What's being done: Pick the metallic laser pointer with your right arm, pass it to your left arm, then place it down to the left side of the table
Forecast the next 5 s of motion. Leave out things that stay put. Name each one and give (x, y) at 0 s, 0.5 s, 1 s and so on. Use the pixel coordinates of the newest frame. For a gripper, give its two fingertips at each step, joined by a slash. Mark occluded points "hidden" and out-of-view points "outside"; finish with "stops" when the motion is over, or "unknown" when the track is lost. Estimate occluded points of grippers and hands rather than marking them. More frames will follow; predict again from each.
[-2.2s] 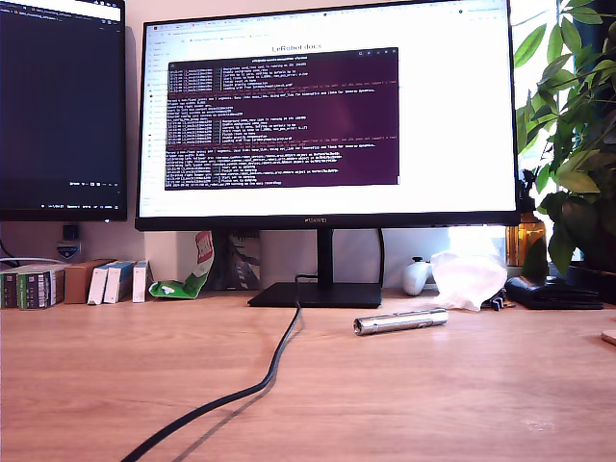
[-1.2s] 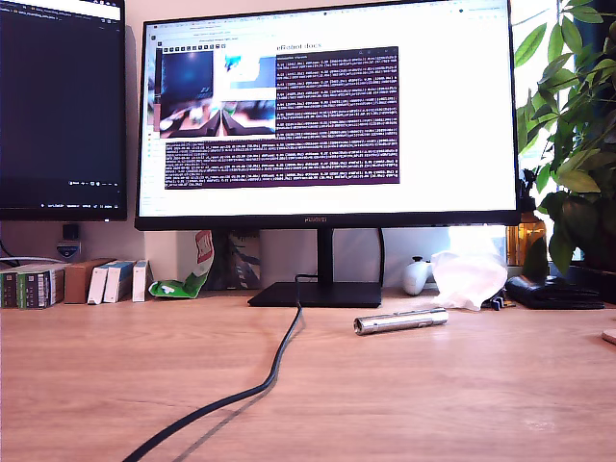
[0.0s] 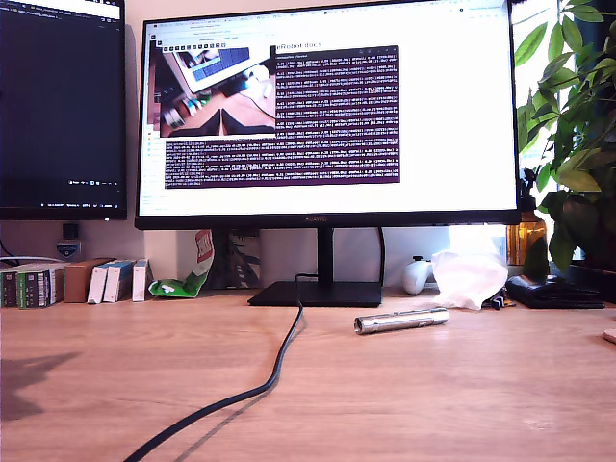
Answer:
metallic laser pointer: (401, 320) (401, 320) (401, 320) (401, 320) (401, 320) (401, 320) (403, 320) (407, 320) (395, 321) (371, 287) (346, 202)
right gripper: outside (429, 90)/(433, 94) (407, 210)/(411, 214) (408, 252)/(414, 256) (387, 277)/(400, 292) (378, 293)/(396, 315) (378, 311)/(394, 330) (392, 314)/(402, 327) (380, 314)/(389, 327) (357, 278)/(365, 291) (334, 191)/(338, 202)

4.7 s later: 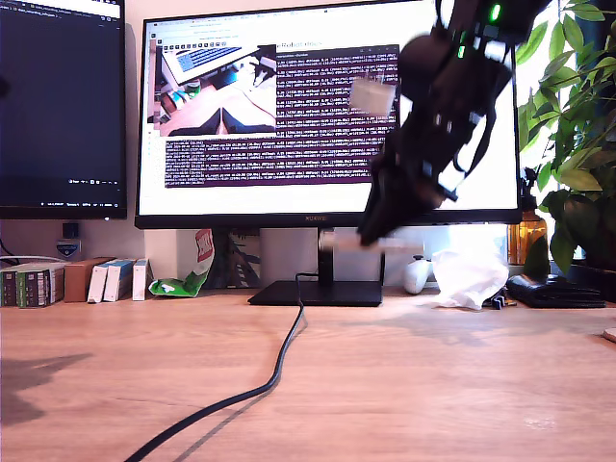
metallic laser pointer: (371, 243) (330, 174) (302, 34) hidden hidden hidden hidden hidden hidden hidden (122, 21)
right gripper: (359, 233)/(365, 245) (317, 163)/(321, 172) outside outside outside outside outside outside outside outside outside

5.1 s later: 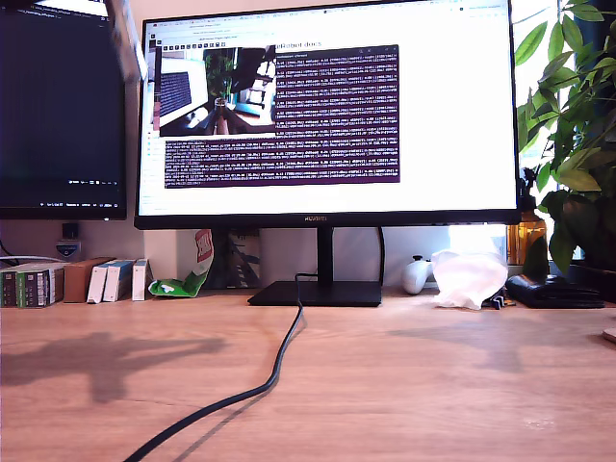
metallic laser pointer: (122, 21) (83, 103) (73, 152) (60, 203) (38, 262) (15, 321) (14, 328) (26, 339) (35, 346) stops
left gripper: outside (101, 70)/(96, 65) (97, 124)/(90, 119) (90, 180)/(80, 176) (71, 245)/(59, 241) (52, 310)/(38, 306) (46, 322)/(31, 318) (44, 323)/(24, 329) (63, 295)/(46, 300) (85, 275)/(77, 275) outside

